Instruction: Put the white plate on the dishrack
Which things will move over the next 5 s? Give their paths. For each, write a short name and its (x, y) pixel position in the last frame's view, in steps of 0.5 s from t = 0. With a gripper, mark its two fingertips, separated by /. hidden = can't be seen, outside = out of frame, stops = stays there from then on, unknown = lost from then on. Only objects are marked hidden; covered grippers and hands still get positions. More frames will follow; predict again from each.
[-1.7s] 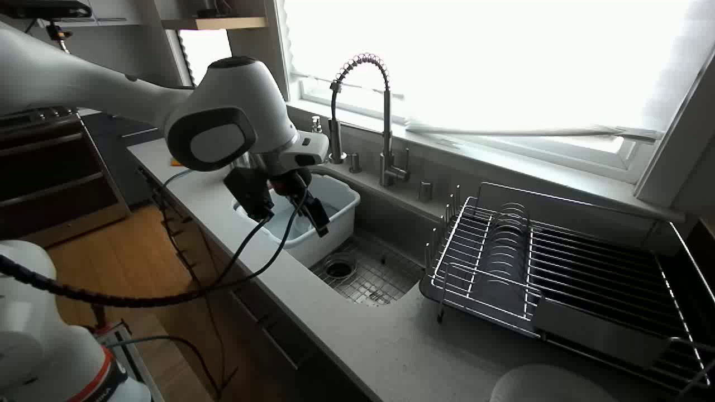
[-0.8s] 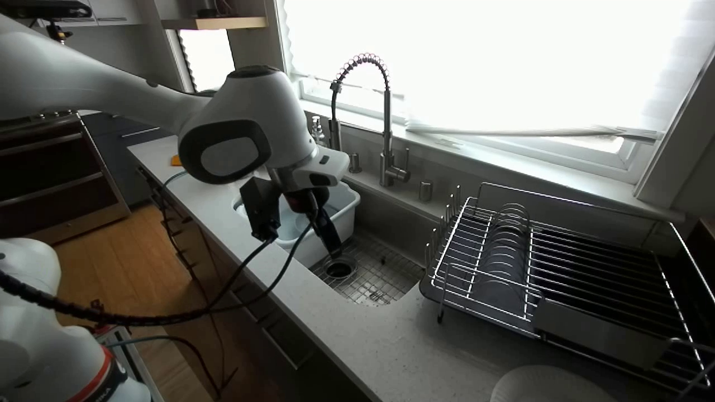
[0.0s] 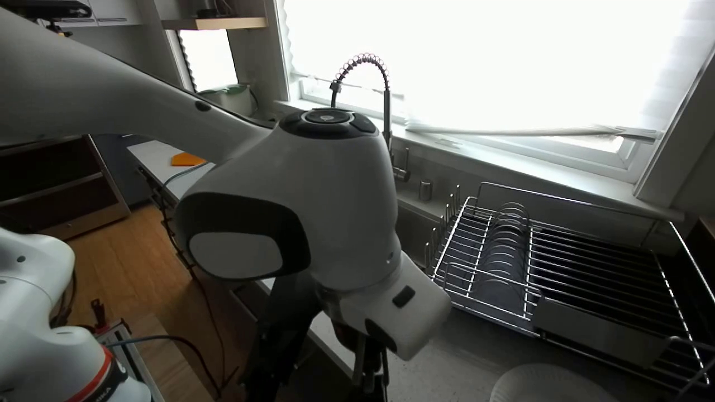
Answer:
gripper: outside/(376, 348) outside/(397, 389) outside/(404, 401) outside outside outside outside outside outside outside outside

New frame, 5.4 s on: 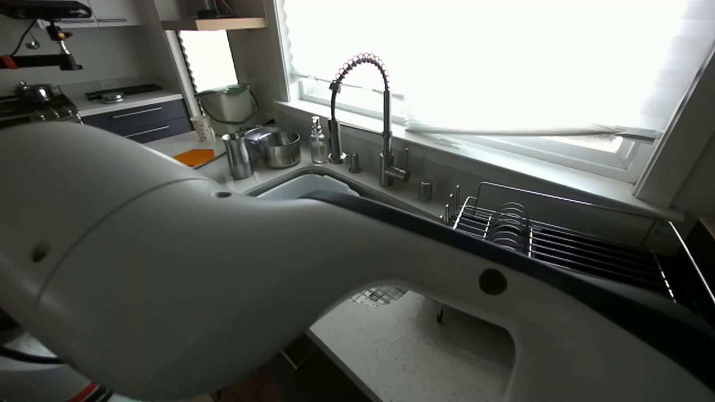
white paper plate: hidden hidden hidden hidden (534, 345) (533, 302) (532, 252) (531, 206) (531, 214) (527, 229) (533, 238)
gripper: outside outside outside outside (501, 346)/(501, 345) (498, 287)/(498, 286) (505, 269)/(505, 268) (495, 181)/(495, 180) (496, 185)/(496, 185) (498, 203)/(498, 203) (503, 209)/(503, 209)

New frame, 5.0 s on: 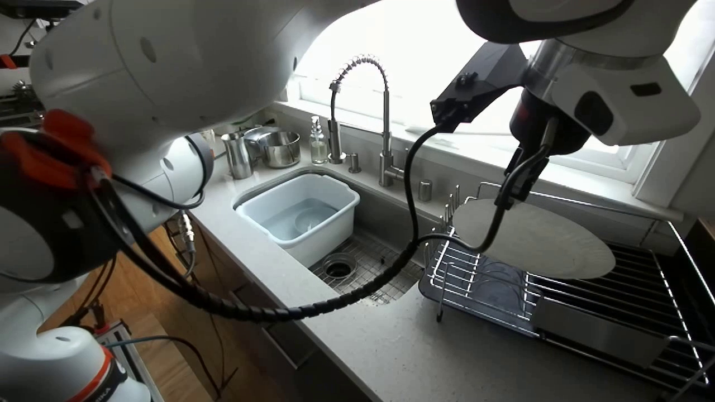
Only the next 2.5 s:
white paper plate: (533, 238) (534, 247) (560, 267) (602, 301) (627, 307) (627, 307)
gripper: (503, 209)/(503, 209) (504, 219)/(505, 218) (511, 229)/(520, 205) (531, 230)/(539, 188) (544, 224)/(550, 180) (586, 190)/(583, 140)

